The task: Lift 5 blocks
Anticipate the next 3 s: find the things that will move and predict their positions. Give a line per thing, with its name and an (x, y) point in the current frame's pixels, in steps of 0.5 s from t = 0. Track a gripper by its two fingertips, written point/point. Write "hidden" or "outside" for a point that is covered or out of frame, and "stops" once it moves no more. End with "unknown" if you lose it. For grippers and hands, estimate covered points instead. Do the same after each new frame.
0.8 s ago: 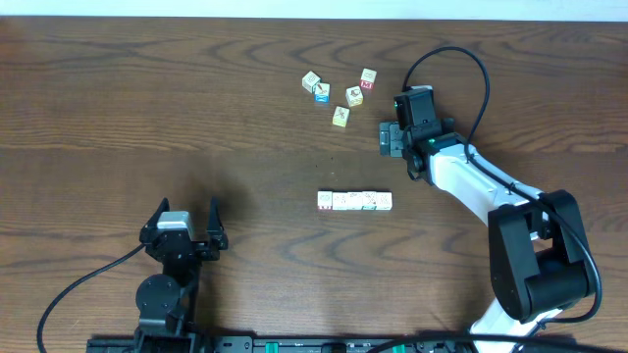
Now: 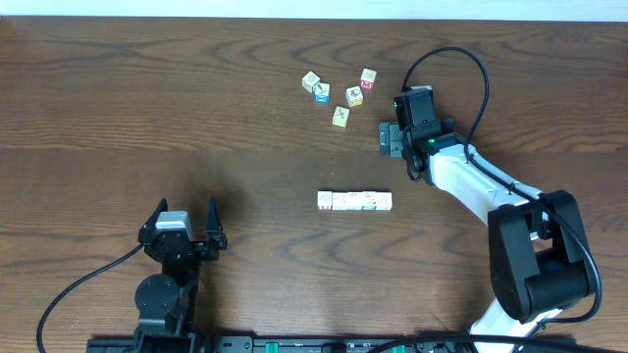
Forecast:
robot's right gripper: (391, 133)/(435, 131) (410, 111)/(464, 111) (477, 149)/(540, 155) (484, 186)/(546, 189) (463, 198)/(517, 201) stops

